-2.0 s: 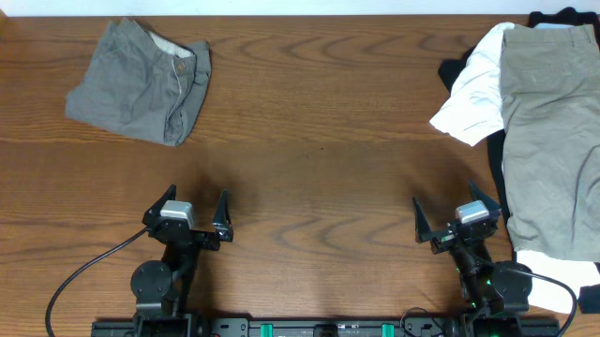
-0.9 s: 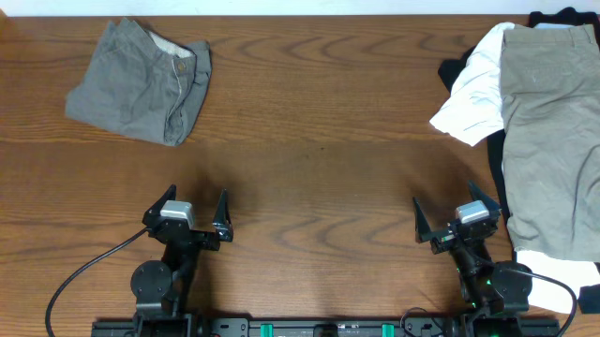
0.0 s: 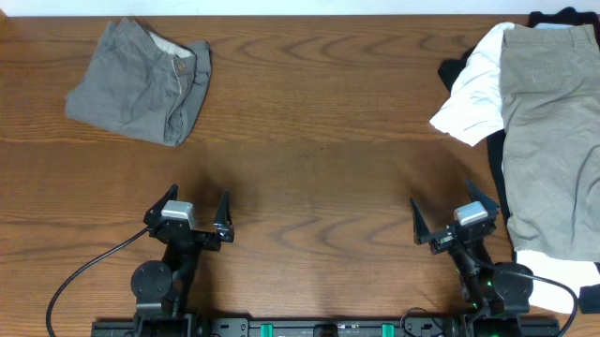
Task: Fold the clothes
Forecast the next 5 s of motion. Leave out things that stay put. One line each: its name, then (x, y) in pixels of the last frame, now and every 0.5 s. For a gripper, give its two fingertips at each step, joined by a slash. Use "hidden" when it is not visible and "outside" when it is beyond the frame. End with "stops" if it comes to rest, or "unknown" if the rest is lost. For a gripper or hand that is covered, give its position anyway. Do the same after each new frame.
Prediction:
olive green shorts: (555, 142) (555, 142) (555, 142) (555, 142) (555, 142) (555, 142) (555, 142) (528, 136) (442, 126) (437, 128) (436, 130)
white shirt: (523, 159) (523, 159) (523, 159) (523, 159) (523, 159) (523, 159) (523, 159) (497, 154) (437, 156) stops
robot's left gripper: (180, 186)/(228, 193) (189, 186)/(235, 193) (186, 148)/(232, 150) (198, 155)/(240, 153) (202, 159)/(242, 157) (202, 154)/(242, 151) (202, 152)/(242, 149) (202, 144)/(242, 141) (183, 127)/(229, 126) (181, 133)/(227, 132) (268, 115)/(305, 134)
robot's right gripper: (411, 199)/(460, 180) (413, 194)/(464, 172) (415, 131)/(465, 110) (394, 107)/(433, 100) (460, 86)/(503, 89) (518, 96)/(551, 106) (521, 110)/(522, 110) (523, 58)/(523, 58) (431, 50)/(431, 50) (421, 52)/(421, 52) (414, 59)/(414, 59)

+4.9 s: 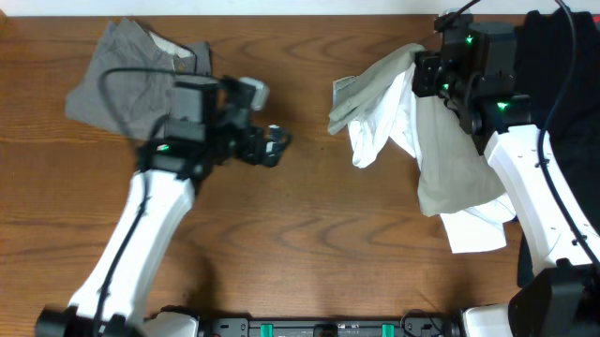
olive green shorts: (436, 129) (433, 132) (433, 134) (411, 138) (352, 123) (299, 117) (288, 134) (292, 140) (303, 119) (280, 129) (277, 133)
white shirt: (436, 158) (435, 160) (432, 163) (417, 174) (403, 183) (394, 190) (394, 190) (406, 187) (475, 140) (522, 126) (524, 135)
robot's left gripper: (257, 119)/(295, 136) (310, 98)/(343, 124) (337, 113)/(348, 123) (310, 89)/(311, 90) (264, 48)/(265, 49) (203, 29)/(204, 29) (184, 49)/(185, 49) (185, 67)/(187, 67) (193, 73)/(195, 73) (194, 74)/(195, 74) (197, 77)/(198, 77)
robot's right gripper: (416, 57)/(416, 57) (406, 65)/(406, 65) (398, 68)/(398, 68) (378, 71)/(409, 64) (376, 107)/(416, 99) (382, 152)/(422, 152) (388, 176)/(422, 177) (418, 175)/(418, 175) (537, 68)/(537, 68) outside outside

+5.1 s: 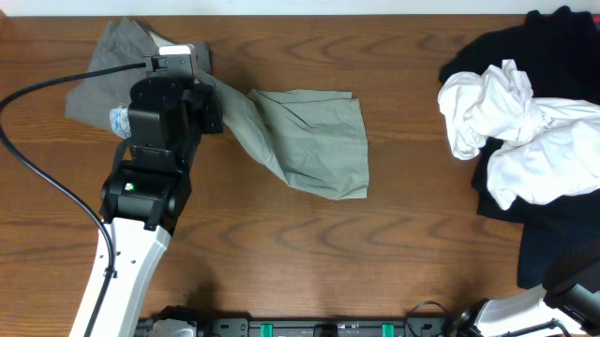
olive green shorts: (277, 133) (277, 134) (277, 134) (277, 134) (277, 134) (278, 134) (280, 132) (276, 141) (272, 150) (267, 159) (267, 159)
robot's left gripper: (198, 77)/(199, 77) (203, 82)/(204, 82) (203, 84)/(205, 84) (204, 85)/(205, 85) (204, 85)/(205, 85) (204, 85)/(205, 85) (196, 85)/(213, 86) (196, 127)/(217, 128) (161, 193)/(188, 185) (150, 217)/(174, 201) (159, 222)/(189, 198)
robot's right gripper: outside (458, 57)/(499, 69) (370, 136)/(402, 139) (335, 173)/(360, 172) (347, 180)/(370, 180) (354, 188)/(364, 188) (371, 175)/(371, 175) (377, 169)/(377, 169) (383, 167)/(383, 167) stops

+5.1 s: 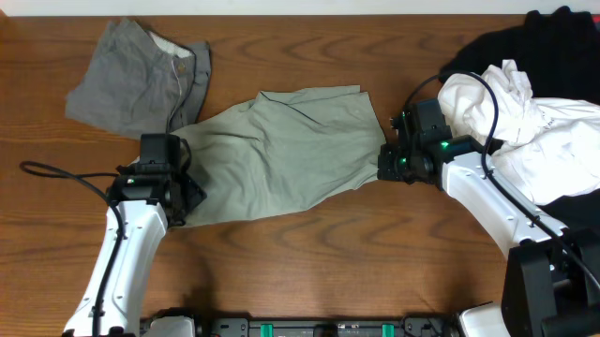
olive green shorts: (267, 159) (266, 160) (263, 161) (261, 162) (261, 163) (265, 163) (269, 163) (279, 174) (290, 185) (292, 169) (285, 130)
robot's left gripper: (160, 218)/(189, 194) (174, 199)/(178, 196) (165, 217)/(195, 199) (171, 229)/(201, 213) (186, 219)/(187, 218) (172, 188)/(173, 187) (142, 147)/(143, 146) (115, 158)/(117, 158) (127, 168)/(128, 168) (164, 74)/(165, 74) (213, 37)/(214, 37)
robot's right gripper: (383, 167)/(383, 167) (383, 166)/(383, 166) (383, 166)/(383, 166) (383, 166)/(383, 166) (383, 166)/(383, 166) (391, 158)/(391, 158) (455, 124)/(455, 124) (537, 158)/(537, 158) (584, 169)/(584, 169) (505, 74)/(505, 74) (457, 45)/(457, 45)

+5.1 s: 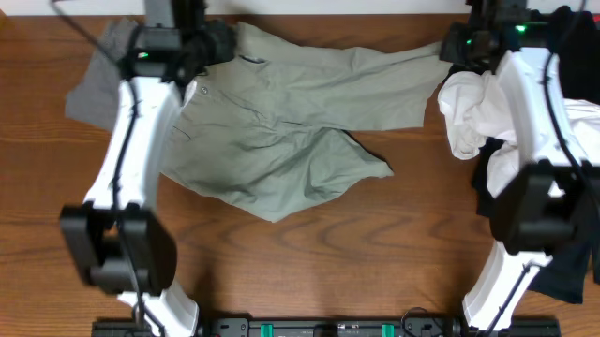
olive green shorts: (283, 120) (285, 120) (284, 117) (284, 117) (286, 118) (299, 120) (314, 120) stops
robot's left gripper: (227, 34)/(228, 34) (209, 39)/(251, 33) (167, 72)/(220, 65) (163, 110)/(215, 104) (163, 114)/(215, 109) (163, 122)/(214, 117) (166, 149)/(216, 143) (180, 169)/(222, 160) (184, 174)/(224, 165) (175, 171)/(211, 159) (179, 173)/(210, 163)
robot's right gripper: (449, 47)/(449, 47) (417, 39)/(455, 47) (404, 66)/(442, 72) (351, 146)/(376, 144) (367, 167)/(367, 167) (394, 112)/(394, 112) (396, 138)/(441, 141) (395, 165)/(431, 167) (390, 159)/(422, 161) stops

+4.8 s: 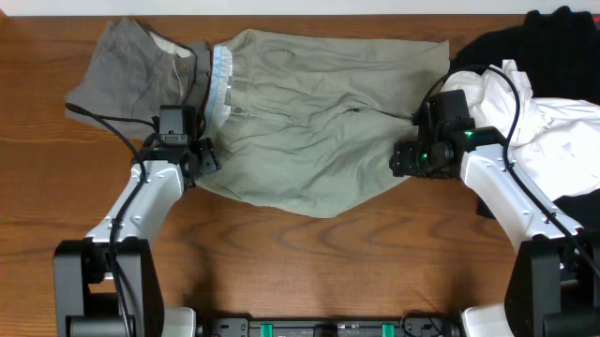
robot's left gripper: (176, 167)/(208, 156) (191, 173)/(211, 166) (198, 155)/(199, 155) (190, 140)/(191, 140) stops
robot's right gripper: (391, 163)/(420, 165) (392, 162)/(419, 164) (393, 172)/(417, 174) (391, 187)/(413, 188) (395, 195)/(413, 196) (405, 193)/(405, 193) (422, 157)/(422, 157) (400, 131)/(401, 131) (382, 143)/(404, 145) (381, 157)/(396, 157) (385, 154)/(397, 155)

